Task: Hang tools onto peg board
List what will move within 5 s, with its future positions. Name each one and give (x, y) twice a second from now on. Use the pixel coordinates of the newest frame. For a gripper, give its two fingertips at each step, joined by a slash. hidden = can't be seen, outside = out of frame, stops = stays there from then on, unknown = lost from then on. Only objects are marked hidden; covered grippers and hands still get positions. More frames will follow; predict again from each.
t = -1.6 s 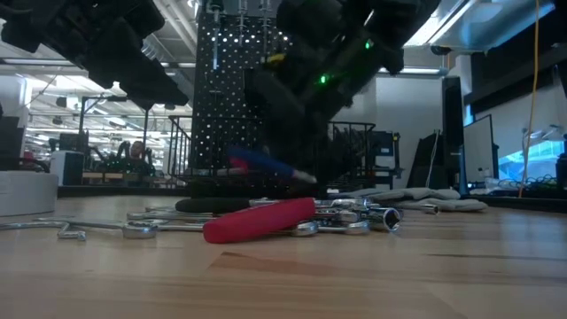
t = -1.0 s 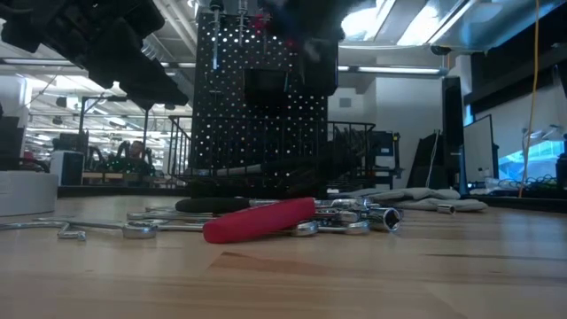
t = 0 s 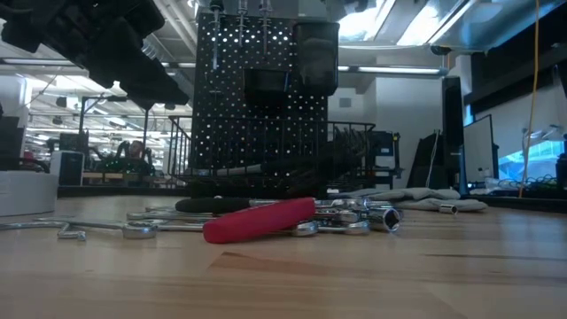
black-handled pliers: (248, 206) (248, 206) (248, 206) (248, 206) (248, 206) (248, 206) (248, 206) (248, 206) (248, 206) (254, 205) (264, 204)
red T-handle hex key: (260, 220) (260, 220) (260, 220) (260, 220) (260, 220) (260, 220) (260, 220) (260, 220) (260, 220) (268, 218) (281, 214)
large chrome hex socket: (374, 218) (374, 218) (374, 218) (374, 218) (374, 218) (374, 218) (374, 218) (374, 218) (374, 218) (385, 218) (404, 218)
chrome combination wrench: (229, 228) (229, 228) (229, 228) (229, 228) (229, 228) (229, 228) (229, 228) (229, 228) (229, 228) (234, 228) (242, 229)
robot's left gripper: (185, 101)/(175, 90) (185, 101)/(175, 90) (185, 101)/(175, 90) (185, 101)/(175, 90) (185, 101)/(175, 90) (185, 103)/(175, 92) (170, 104)/(157, 88) (135, 108)/(109, 86) (118, 172)/(93, 157) (113, 173)/(87, 158) (113, 173)/(87, 158)
robot's right gripper: outside outside (315, 7)/(316, 10) outside/(322, 8) outside outside (307, 38)/(301, 59) (256, 108)/(261, 122) (262, 181)/(271, 183) (278, 203)/(287, 198) (289, 208)/(294, 203)

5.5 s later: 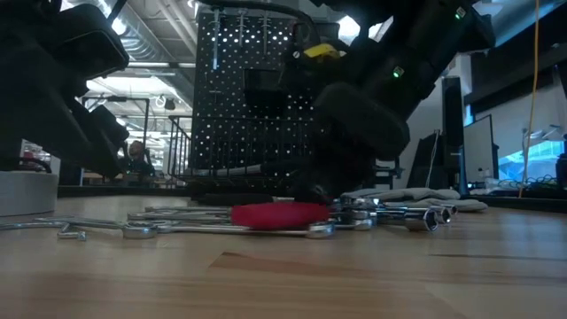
black-handled pliers: (268, 201) (270, 190) (283, 165) (302, 47) (304, 14) (301, 7) (299, 3) (296, 9) (296, 16) (303, 24) (311, 35)
robot's left gripper: (113, 173)/(87, 158) (113, 173)/(87, 158) (113, 173)/(87, 158) (114, 172)/(87, 158) (117, 171)/(91, 158) (156, 159)/(137, 151) (181, 143)/(166, 136) (178, 148)/(165, 140) stops
robot's right gripper: (290, 199)/(295, 196) (286, 186)/(290, 184) (284, 168)/(288, 168) (289, 23)/(293, 28) outside outside outside outside (307, 1)/(307, 2) (308, 9)/(308, 11) outside

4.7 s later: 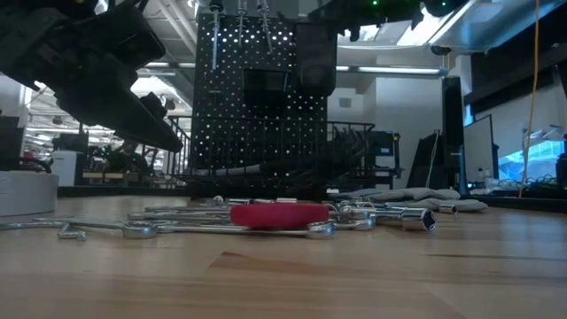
black-handled pliers: (307, 27) (313, 40) (316, 45) stops
red T-handle hex key: (279, 214) (279, 214) (279, 214) (279, 214) (279, 214) (279, 214) (281, 214) (283, 214) (291, 213) (291, 173) (289, 96)
robot's left gripper: (178, 148)/(165, 140) (178, 148)/(165, 139) (178, 148)/(165, 140) (178, 148)/(166, 139) (212, 111)/(201, 95) (257, 161)/(245, 151) (275, 190)/(260, 191) (263, 222)/(252, 226) (263, 221)/(262, 221) (263, 188)/(263, 188) (273, 74)/(273, 74)
robot's right gripper: (309, 5)/(312, 11) outside outside outside (344, 78)/(332, 92) (427, 11)/(395, 43) outside/(396, 21) outside/(396, 22) outside/(393, 22) (402, 4)/(387, 22) outside

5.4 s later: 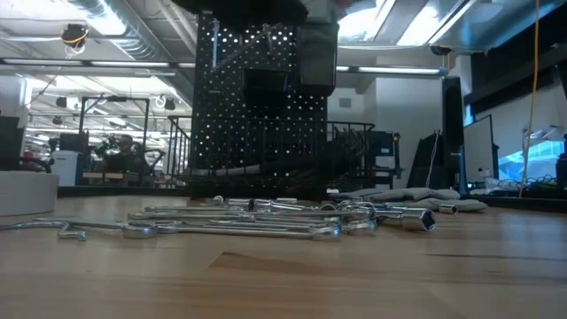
red T-handle hex key: (288, 28) (279, 33) (270, 38) (262, 42) (261, 40) (260, 38) hidden hidden hidden hidden hidden
robot's left gripper: (297, 16)/(297, 15) (273, 37)/(273, 37) (266, 41)/(266, 41) (261, 47)/(261, 47) (261, 47)/(261, 47) (262, 46)/(262, 46) (234, 23)/(237, 16) (197, 68)/(197, 64) (200, 77)/(199, 77) (199, 100)/(199, 100) (195, 105)/(195, 105)
robot's right gripper: outside outside/(405, 13) outside/(326, 21) outside/(289, 20) outside/(283, 24) (269, 6)/(275, 13) outside outside outside outside outside

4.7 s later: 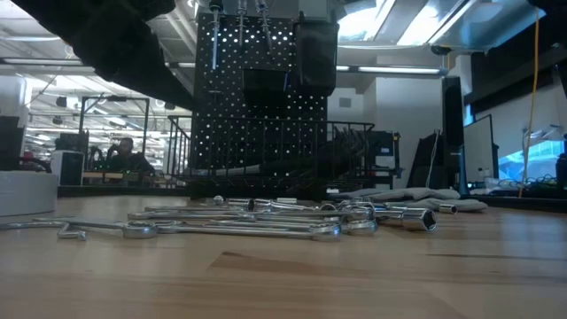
robot's left gripper: (195, 105)/(196, 105) (195, 105)/(195, 105) (196, 104)/(196, 104) (196, 104)/(196, 104) (197, 104)/(196, 104) (202, 101)/(201, 103) (211, 99)/(208, 102) (213, 103)/(210, 101) (204, 102)/(203, 96) (201, 116)/(200, 110) (207, 145)/(206, 144)
robot's right gripper: outside outside outside outside outside outside outside (320, 9)/(312, 28) (356, 90)/(354, 98) (379, 122)/(376, 130) (374, 124)/(374, 130)

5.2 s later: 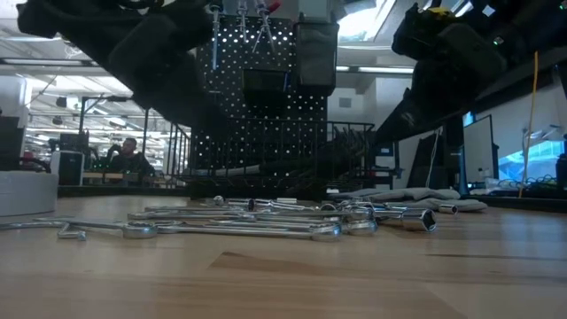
long chrome socket: (282, 206) (282, 206) (282, 206) (282, 206) (282, 206) (285, 206) (293, 172) (300, 121) (305, 84) (307, 77) (308, 77)
robot's left gripper: (228, 133)/(229, 131) (241, 146)/(238, 146) (254, 179)/(248, 181) (270, 171)/(268, 171) (274, 204)/(273, 208) (268, 214)/(267, 215) (273, 190)/(271, 190) (287, 94)/(287, 95) (292, 80)/(293, 80) stops
robot's right gripper: (376, 125)/(375, 131) (364, 114)/(366, 121) (358, 107)/(358, 116) (362, 110)/(360, 118) (360, 110)/(360, 118) (362, 110)/(361, 119) (359, 107)/(358, 115) (337, 52)/(337, 75) (326, 37)/(333, 67) (311, 41)/(319, 71) (312, 60)/(314, 66)

